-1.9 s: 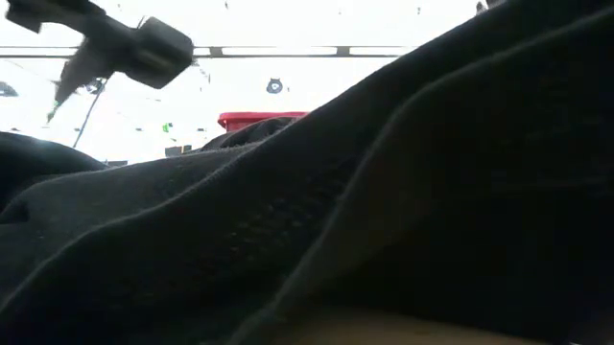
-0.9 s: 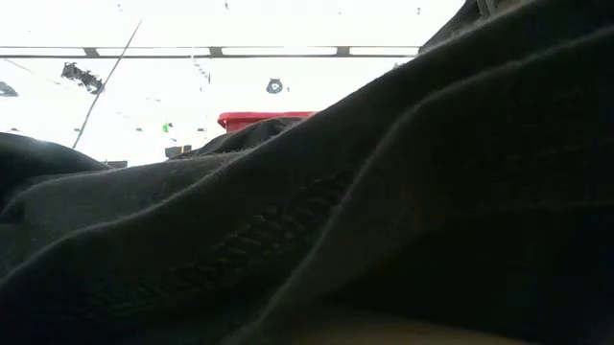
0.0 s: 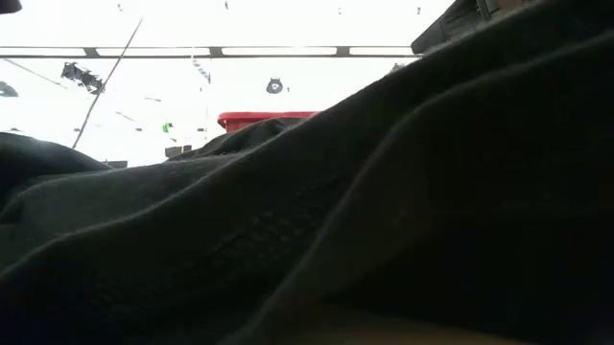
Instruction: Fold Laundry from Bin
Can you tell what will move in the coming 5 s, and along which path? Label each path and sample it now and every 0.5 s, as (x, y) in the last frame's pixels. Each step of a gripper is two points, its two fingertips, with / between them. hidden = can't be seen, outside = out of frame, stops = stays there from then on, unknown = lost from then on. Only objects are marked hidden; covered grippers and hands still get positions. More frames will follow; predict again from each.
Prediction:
black T-shirt: (363, 206) (352, 193) (321, 158) (338, 147) (355, 136) (337, 120) (284, 110) (268, 112) (267, 114) (264, 115) (274, 113)
robot's left gripper: outside outside (202, 5)/(202, 5) outside outside outside outside outside outside outside outside
robot's right gripper: (413, 52)/(424, 61) (406, 32)/(416, 44) outside outside outside (376, 66)/(395, 69) (390, 142)/(407, 128) (386, 164)/(406, 147) (355, 138)/(380, 128) (344, 148)/(364, 139) (404, 74)/(405, 73)

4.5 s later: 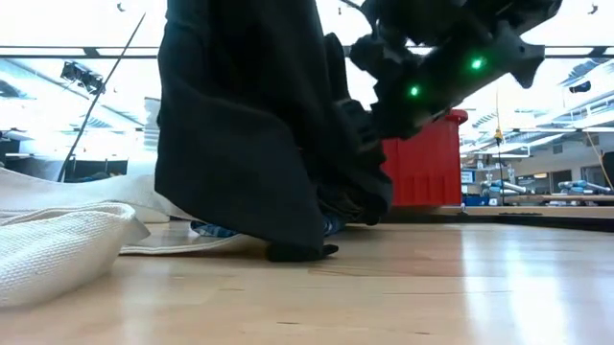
black T-shirt: (264, 115) (274, 113) (306, 102) (350, 88) (490, 97) hidden (331, 86) (356, 68) hidden hidden (373, 106)
robot's right gripper: (344, 148)/(364, 139) (404, 74)/(405, 73) (452, 9)/(453, 9) outside outside outside outside outside outside outside outside

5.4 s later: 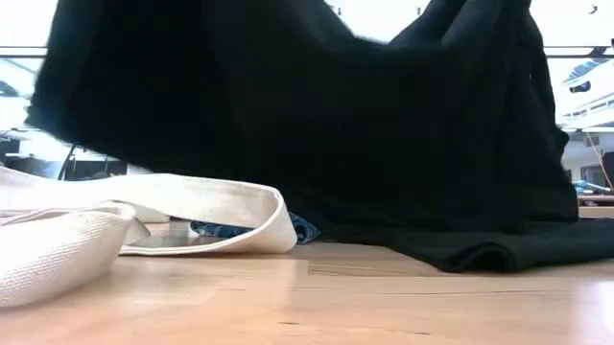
black T-shirt: (331, 129) (302, 153) (299, 157) (294, 156) (289, 162) (284, 167) (297, 176) (314, 186) (331, 196) (331, 161) (324, 140)
robot's left gripper: outside outside outside outside outside/(148, 1) outside (140, 24)/(113, 4) outside (179, 11)/outside (247, 1)/outside (286, 18)/(264, 17)
robot's right gripper: outside outside (429, 55)/(429, 54) (420, 109)/(422, 108) (416, 122)/(427, 116) (428, 73)/(438, 81) (502, 141)/(499, 149) (540, 227)/(518, 221) (493, 251)/(489, 246) (358, 51)/(358, 52) outside

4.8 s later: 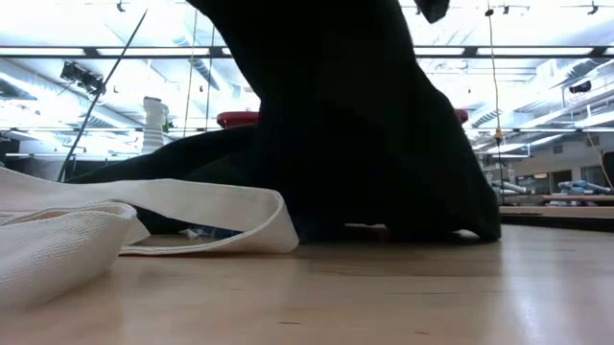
black T-shirt: (331, 139) (314, 142) (290, 127) (227, 104) (112, 90) (58, 85) (90, 97) (107, 124) (119, 140) (127, 151) (204, 127)
cream canvas bag with straps: (96, 234) (96, 234) (95, 230) (94, 227) (95, 230) (96, 233) (96, 235) (98, 239) (98, 241) (99, 241) (95, 216)
robot's left gripper: (278, 13)/(242, 2) (276, 5)/(274, 5) outside outside outside outside outside outside outside outside outside
robot's right gripper: outside outside outside/(413, 7) (389, 66)/(395, 62) outside outside outside outside outside outside/(1, 172) outside

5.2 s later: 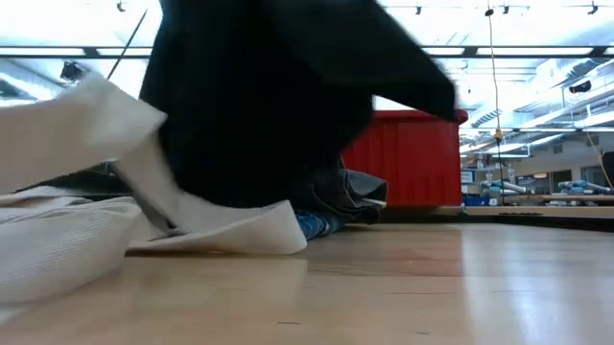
black T-shirt: (254, 110) (283, 158) (288, 161) (288, 161) (287, 160) (259, 133) (192, 67) (205, 58) (245, 58) (369, 77) (352, 120)
cream canvas bag with straps: (91, 199) (88, 199) (88, 199) (88, 199) (88, 199) (88, 199) (88, 197) (104, 192) (107, 192) (102, 197) (99, 198)
robot's right gripper: (371, 2)/(371, 2) (465, 88)/(455, 83) (308, 83)/(304, 93) (347, 232)/(348, 214) (349, 261)/(351, 250) (408, 70)/(407, 70) outside outside outside outside outside

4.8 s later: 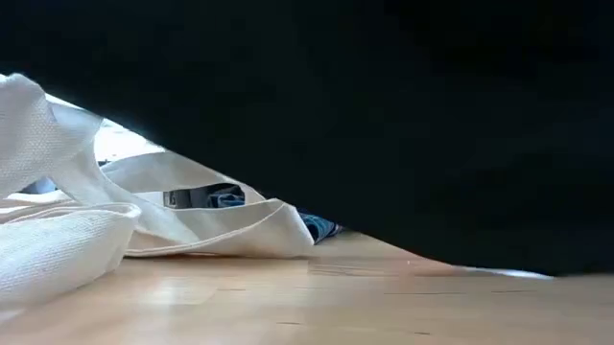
black T-shirt: (365, 110) (334, 134) (321, 142) (321, 140) (307, 153) (293, 172) (293, 182) (297, 182) (319, 184) (358, 192) (366, 192)
cream canvas bag with straps: (100, 197) (98, 199) (95, 205) (90, 213) (87, 217) (86, 213) (86, 211) (86, 211) (87, 211) stops
robot's left gripper: outside outside outside outside outside outside (311, 44)/(311, 43) (350, 33)/(350, 32) (393, 60)/(396, 59) (363, 58)/(365, 57) (398, 64)/(411, 54)
robot's right gripper: outside outside outside outside outside (368, 46)/(369, 47) (376, 106)/(381, 106) (387, 120)/(390, 125) (406, 139)/(408, 145) (457, 144)/(462, 148) (458, 142)/(461, 144)

